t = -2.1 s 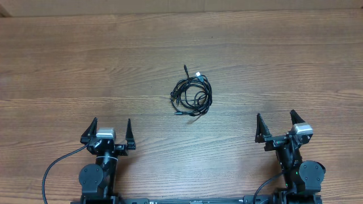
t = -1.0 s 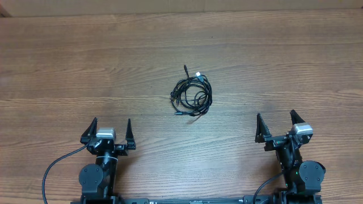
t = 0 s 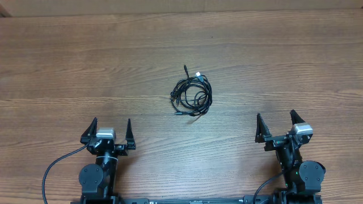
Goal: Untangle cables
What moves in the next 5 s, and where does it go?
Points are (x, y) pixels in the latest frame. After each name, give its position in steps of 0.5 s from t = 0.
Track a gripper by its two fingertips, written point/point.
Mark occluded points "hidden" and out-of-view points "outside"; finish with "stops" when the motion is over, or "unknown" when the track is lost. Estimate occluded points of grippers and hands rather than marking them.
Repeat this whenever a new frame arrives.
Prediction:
robot's left gripper: (97, 119)/(128, 120) (97, 119)/(128, 120) (97, 119)/(128, 120) (97, 119)/(128, 120) (97, 119)/(128, 120) (97, 119)/(128, 120) (97, 119)/(128, 120) (96, 118)/(128, 120) (83, 103)/(122, 109) (125, 83)/(142, 78) (187, 99)/(187, 99)

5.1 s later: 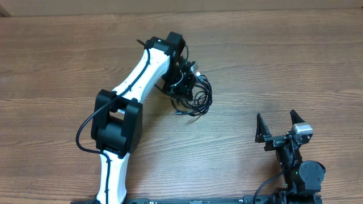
black cable bundle: (192, 95) (192, 95) (193, 96) (190, 93) (187, 89) (187, 87) (187, 86) (185, 91) (186, 88) (181, 86) (177, 84)
robot's left gripper: (192, 97)/(192, 97) (200, 90)/(208, 93) (195, 91)/(201, 93) (195, 99)/(195, 99) (189, 84)/(189, 84) (192, 81)/(193, 81) (188, 79)/(188, 80) (191, 90)/(191, 90) (192, 86)/(192, 86) (179, 79)/(179, 79) (175, 80)/(175, 80)
robot's right gripper: (259, 116)/(290, 111) (259, 116)/(290, 111) (259, 116)/(290, 111) (259, 116)/(290, 111) (259, 116)/(290, 111) (255, 118)/(284, 111) (257, 112)/(285, 104) (244, 83)/(259, 84) (213, 87)/(226, 88) (193, 87)/(203, 86) (192, 79)/(199, 78)

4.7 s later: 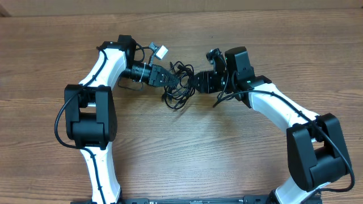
black cable bundle: (179, 85) (175, 83) (174, 84) (171, 87) (171, 86) (172, 86) (172, 87) (172, 87) (173, 86) (178, 92) (183, 96)
robot's left gripper: (178, 80)/(178, 80) (170, 79)/(170, 79) (169, 80)/(169, 80) (167, 80)/(167, 80) (167, 80)/(167, 80) (167, 80)/(167, 80) (168, 80)/(168, 80) (169, 80)/(169, 80) (170, 80)/(170, 80) (168, 79)/(170, 79) (165, 79)/(171, 79)
robot's right gripper: (190, 82)/(199, 80) (192, 78)/(200, 78) (185, 84)/(188, 85) (175, 88)/(176, 88) (179, 77)/(182, 79) (189, 82)/(193, 81) (187, 80)/(191, 80) (188, 81)/(192, 80) (188, 78)/(188, 78) (191, 84)/(191, 84) (200, 84)/(207, 86)

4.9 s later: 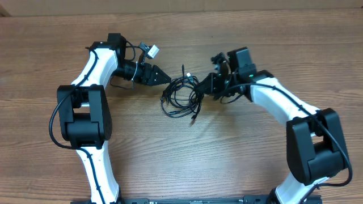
black cable bundle: (183, 96) (184, 96) (185, 97) (183, 97) (184, 97) (182, 98) (173, 102) (163, 101) stops
robot's left gripper: (165, 79)/(171, 80) (174, 82)/(184, 84) (177, 88)/(185, 90) (175, 88)/(186, 91) (178, 84)/(183, 85) (177, 73)/(189, 76) (161, 92)/(181, 96) (134, 90)/(153, 87) (146, 110)/(159, 106) (152, 101)/(157, 100) (152, 101)/(157, 100)
robot's right gripper: (198, 88)/(200, 88) (206, 76)/(225, 83) (206, 76)/(226, 83) (206, 76)/(226, 83) (214, 78)/(219, 80) (212, 83)/(212, 83) (185, 113)/(185, 113) (190, 100)/(193, 101) (174, 108)/(178, 107) (177, 107)/(183, 105) (175, 107)/(181, 107)

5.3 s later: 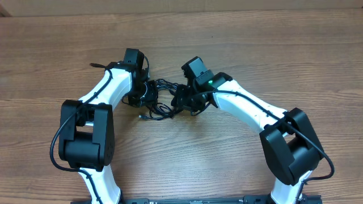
robot's right gripper: (174, 105)/(180, 107) (176, 106)/(179, 109) (176, 111)/(178, 113) (172, 112)/(176, 116) (170, 112)/(175, 119) (177, 111)/(177, 111) (175, 111)/(179, 115) (172, 111)/(178, 118) (184, 109)/(184, 109) (179, 105)/(183, 104) (173, 113)/(176, 110)

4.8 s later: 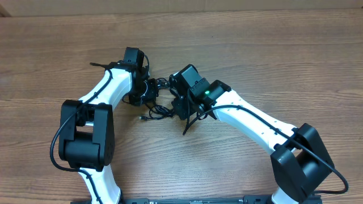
robot's right gripper: (177, 109)/(180, 107) (170, 117)/(173, 113) (171, 113)/(171, 113) (174, 103)/(174, 103) (175, 109)/(189, 93) (173, 116)/(182, 102) (172, 112)/(176, 104) (172, 114)/(175, 109) (179, 117)/(179, 117) (185, 108)/(185, 108) (205, 96)/(206, 94)

